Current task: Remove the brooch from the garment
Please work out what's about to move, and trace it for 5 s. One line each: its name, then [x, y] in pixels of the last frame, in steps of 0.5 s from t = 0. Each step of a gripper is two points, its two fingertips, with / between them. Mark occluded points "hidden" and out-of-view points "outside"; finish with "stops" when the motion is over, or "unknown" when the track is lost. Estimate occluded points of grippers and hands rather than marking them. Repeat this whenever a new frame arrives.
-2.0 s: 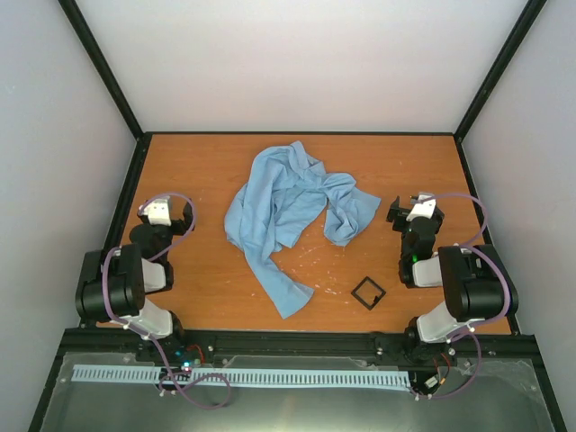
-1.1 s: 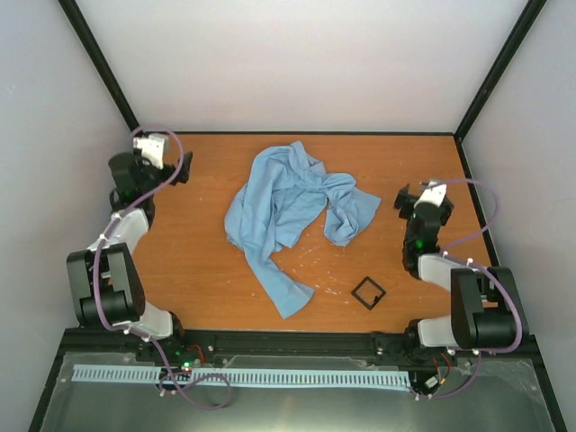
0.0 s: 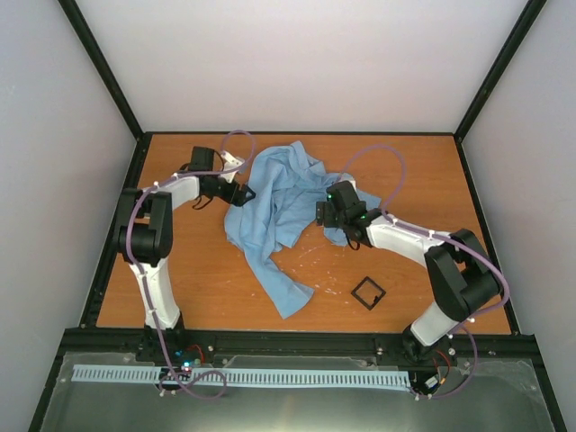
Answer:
light blue shirt: [290, 212] [290, 212] [290, 212] [291, 212] [291, 212] [291, 212] [291, 212] [287, 204] [275, 181] [263, 160] [254, 176]
robot's left gripper: [238, 186]/[255, 195] [249, 179]/[257, 182] [254, 178]/[257, 179] [252, 164]/[252, 164] [244, 166]/[262, 172] [257, 165]/[265, 167] [251, 170]/[265, 172] [260, 172]/[260, 172] [218, 91]/[218, 91] [176, 60]/[176, 60] [120, 63]/[120, 63]
robot's right gripper: [321, 208]/[351, 208] [325, 218]/[354, 217] [333, 221]/[359, 221] [350, 219]/[359, 220] [354, 216]/[358, 216] [355, 215]/[356, 215] [357, 210]/[357, 210] [360, 210]/[360, 210] [377, 185]/[378, 185] [399, 159]/[400, 159] [420, 160]/[421, 160]

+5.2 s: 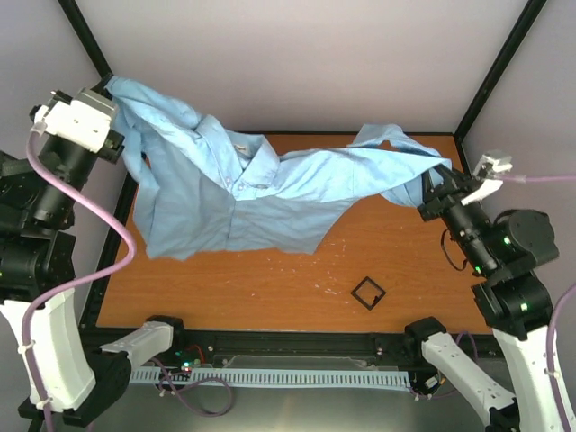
light blue shirt: [251, 182] [248, 249] [252, 242] [252, 242] [252, 242] [252, 242] [252, 242] [251, 240] [250, 239] [250, 249] [250, 257]
small round brooch: hidden [282, 224] [283, 212] [283, 212] [283, 212] [283, 212] [283, 212] [279, 202] [271, 193] [260, 202] [254, 200]
robot's left gripper: [116, 75]/[116, 75] [198, 148]/[198, 148] [191, 121]/[218, 140] [224, 167]/[243, 189] [212, 180]/[231, 195] [209, 180]/[228, 196] [207, 180]/[227, 197] [207, 180]/[226, 197] [215, 168]/[227, 200] [239, 191]/[240, 221] [245, 196]/[246, 212]
robot's right gripper: [423, 155]/[423, 155] [365, 204]/[365, 204] [362, 191]/[380, 194] [346, 172]/[378, 173] [283, 199]/[299, 186] [280, 211]/[288, 202] [278, 214]/[282, 208] [282, 211]/[282, 211] [272, 189]/[273, 189] [266, 202]/[266, 202] [259, 198]/[259, 198]

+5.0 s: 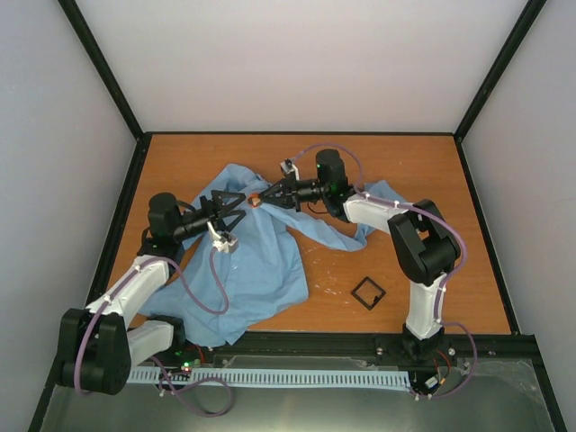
light blue shirt: [250, 257] [250, 258] [250, 258] [244, 256] [250, 235] [257, 232] [253, 250] [252, 257] [253, 264] [254, 267] [261, 269]
small round brooch: [254, 200] [250, 198] [246, 199] [242, 175] [245, 140] [251, 155] [250, 177] [249, 177] [250, 186] [251, 186] [258, 183]
robot's left gripper: [245, 196]/[246, 212] [245, 195]/[245, 201] [244, 195]/[244, 200] [242, 194]/[242, 195] [243, 139]/[243, 140] [252, 168]/[252, 168] [248, 186]/[248, 187] [248, 178]/[248, 179] [249, 190]/[249, 191] [250, 190]/[250, 190] [249, 183]/[249, 199]
robot's right gripper: [259, 198]/[259, 198] [255, 197]/[255, 198] [250, 196]/[250, 196] [250, 188]/[252, 194] [294, 134]/[304, 133] [277, 177]/[286, 165] [260, 196]/[263, 189] [267, 182]/[274, 169] [263, 184]/[265, 170] [254, 183]/[254, 183] [267, 183]/[267, 183]

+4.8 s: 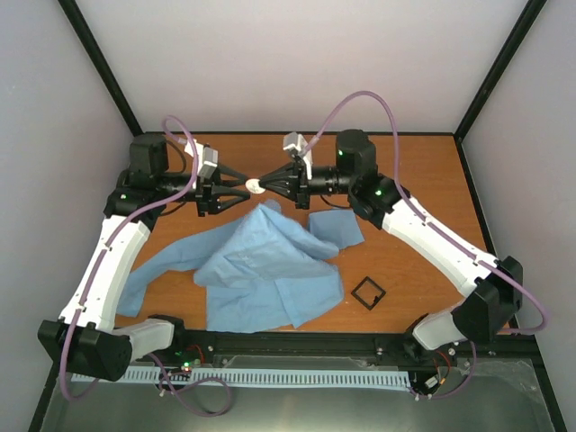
small round brooch: [256, 186] [261, 179] [260, 186] [280, 198] [298, 237] [303, 252] [303, 246] [313, 231] [329, 228] [326, 231] [329, 238]
robot's left gripper: [249, 181]/[250, 196] [249, 184]/[249, 196] [249, 185]/[249, 195] [246, 174]/[254, 198] [239, 194]/[251, 217] [235, 194]/[249, 218] [197, 182]/[220, 196] [183, 194]/[208, 203] [177, 194]/[205, 202] [166, 193]/[197, 198] [161, 197]/[193, 200]
robot's right gripper: [260, 182]/[260, 182] [268, 176]/[268, 176] [266, 183]/[266, 183] [288, 195]/[288, 195] [304, 234]/[304, 234] [310, 246]/[310, 246] [309, 242]/[309, 241] [315, 228]/[316, 228] [334, 226]/[334, 226] [326, 223]/[329, 223] [336, 212]/[351, 216]

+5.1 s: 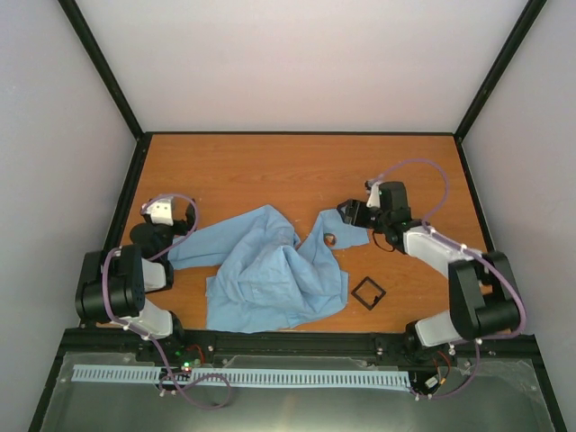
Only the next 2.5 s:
robot's right gripper: [338, 207]/[357, 211] [390, 195]/[423, 202] [414, 189]/[447, 199] [401, 204]/[434, 211] [394, 197]/[428, 200] unknown

